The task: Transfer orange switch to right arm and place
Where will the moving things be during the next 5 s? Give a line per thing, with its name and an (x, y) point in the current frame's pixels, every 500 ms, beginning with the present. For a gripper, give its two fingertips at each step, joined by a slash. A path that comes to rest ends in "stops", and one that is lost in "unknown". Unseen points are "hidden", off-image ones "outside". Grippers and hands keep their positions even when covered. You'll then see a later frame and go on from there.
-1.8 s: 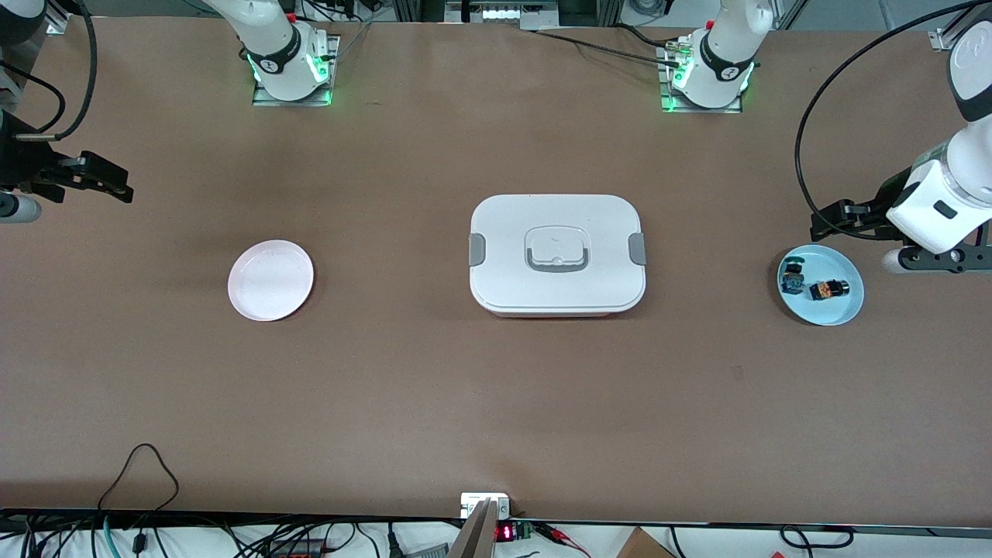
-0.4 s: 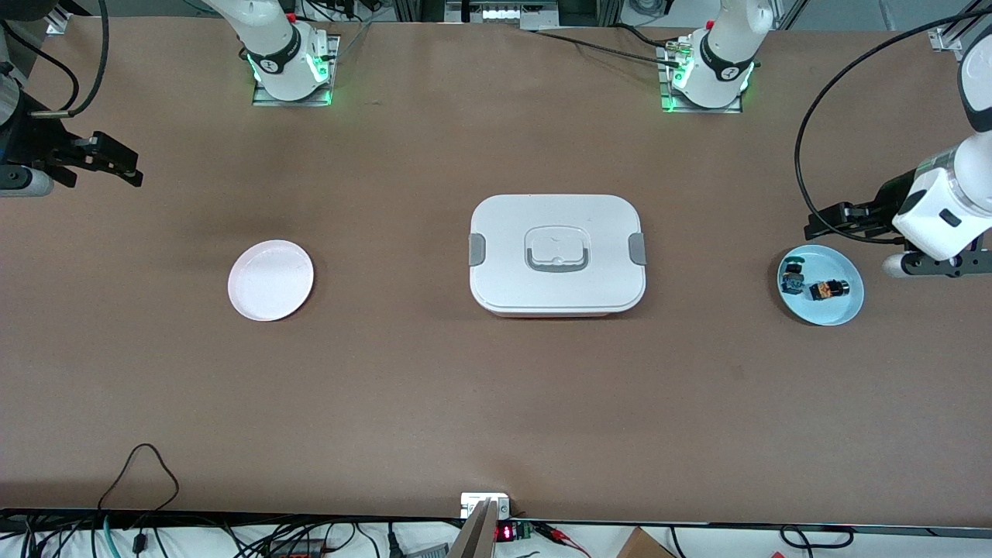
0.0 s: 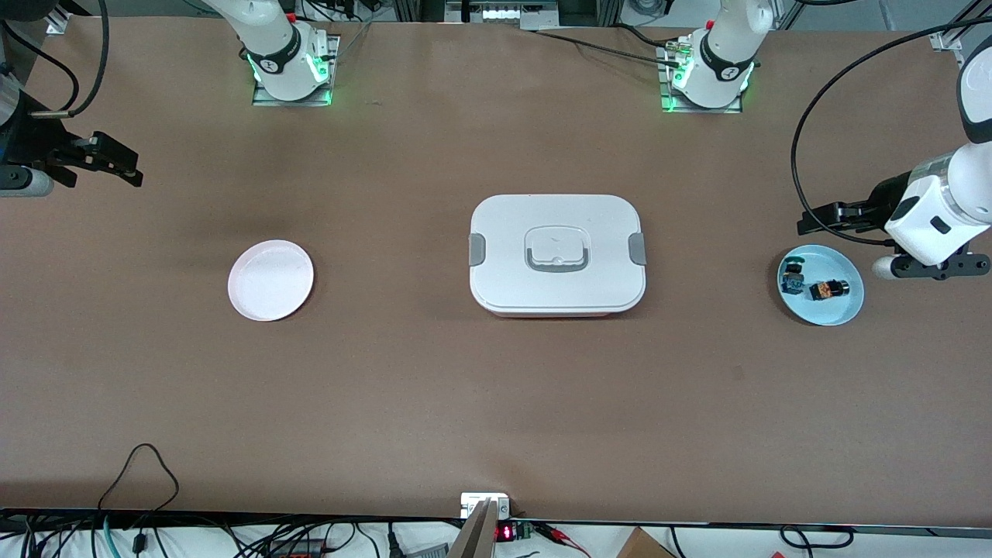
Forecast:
orange and black switch: (831, 288) (831, 288) (831, 288) (831, 288) (831, 288) (830, 287) (828, 286) (830, 284) (816, 274) (742, 248) (639, 214)
robot's left gripper: (800, 229)/(853, 227) (833, 241)/(889, 236) (834, 289)/(880, 287) (827, 286)/(871, 284) (821, 298)/(863, 296) (817, 295)/(857, 292) (814, 291)/(847, 287) (813, 287)/(843, 284) (836, 275)/(871, 276) (732, 243)/(762, 255) (632, 197)/(647, 224)

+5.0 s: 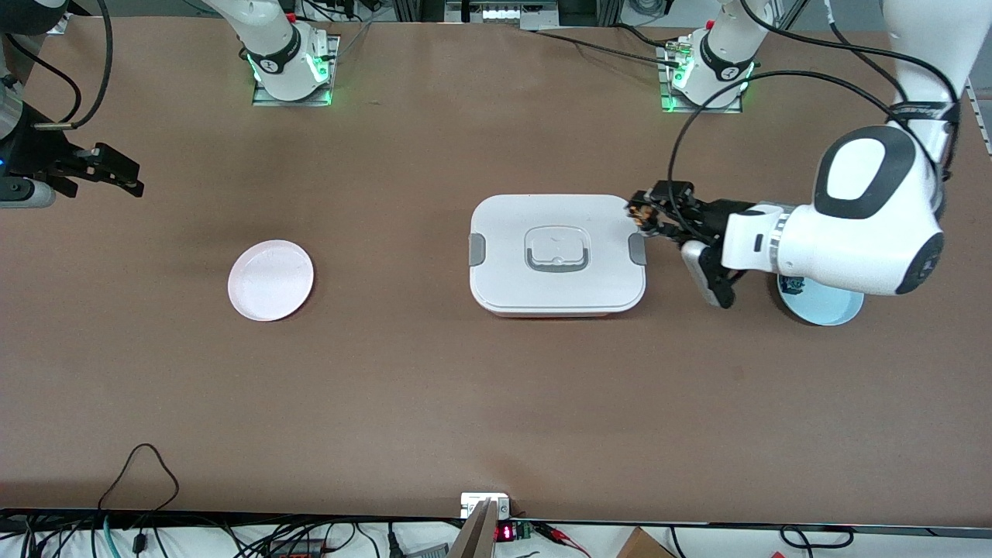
orange and black switch: (642, 214) (562, 214) (460, 216) (406, 191) (390, 177) (386, 174) (391, 184) (392, 186) (392, 186) (387, 187) (365, 191)
robot's left gripper: (635, 198)/(650, 225) (561, 184)/(561, 227) (457, 190)/(459, 241) (399, 165)/(403, 216) (387, 155)/(390, 204) (381, 149)/(385, 198) (386, 163)/(389, 209) (387, 165)/(390, 211) (387, 166)/(391, 212) (387, 163)/(391, 212) (394, 157)/(398, 218)
robot's right gripper: (76, 190)/(137, 191) (119, 195)/(171, 191) (217, 185)/(249, 171) (278, 169)/(289, 153) (301, 187)/(298, 179) (338, 203)/(330, 201) (380, 186)/(379, 183) (392, 183)/(395, 182) stops

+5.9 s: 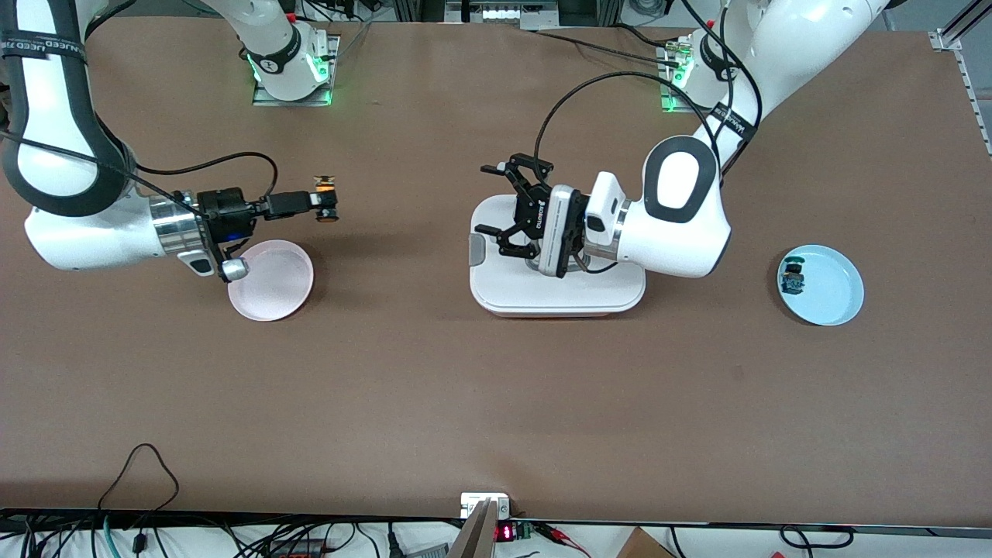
orange and black switch: (325, 198) (273, 204) (235, 228) (230, 251) (243, 260) (259, 265) (267, 268) stops
robot's left gripper: (482, 170)/(476, 224) (517, 166)/(520, 214) (606, 196)/(630, 236) (695, 231)/(740, 264) (765, 249)/(824, 260) (800, 218)/(863, 222) (796, 217)/(859, 221) (796, 212)/(860, 217) stops
robot's right gripper: (332, 197)/(335, 195) (271, 200)/(279, 193) (228, 232)/(239, 219) (226, 263)/(234, 246) (235, 273)/(241, 255) (254, 279)/(257, 262) (265, 282)/(268, 265) (267, 282)/(271, 261) (248, 290)/(258, 251) (206, 303)/(222, 257) (164, 279)/(203, 237)

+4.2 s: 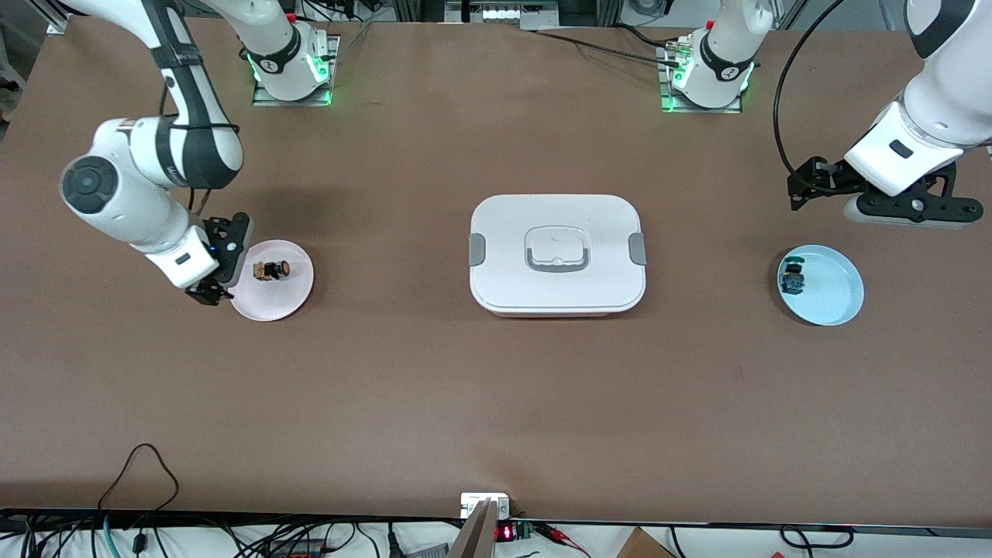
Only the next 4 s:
robot's right gripper: (227, 294)/(241, 252) (182, 303)/(206, 256) (162, 250)/(210, 222) (153, 206)/(207, 202) (50, 199)/(105, 206) (59, 193)/(128, 195) (52, 208)/(113, 213) (43, 187)/(106, 192) (57, 194)/(119, 198)

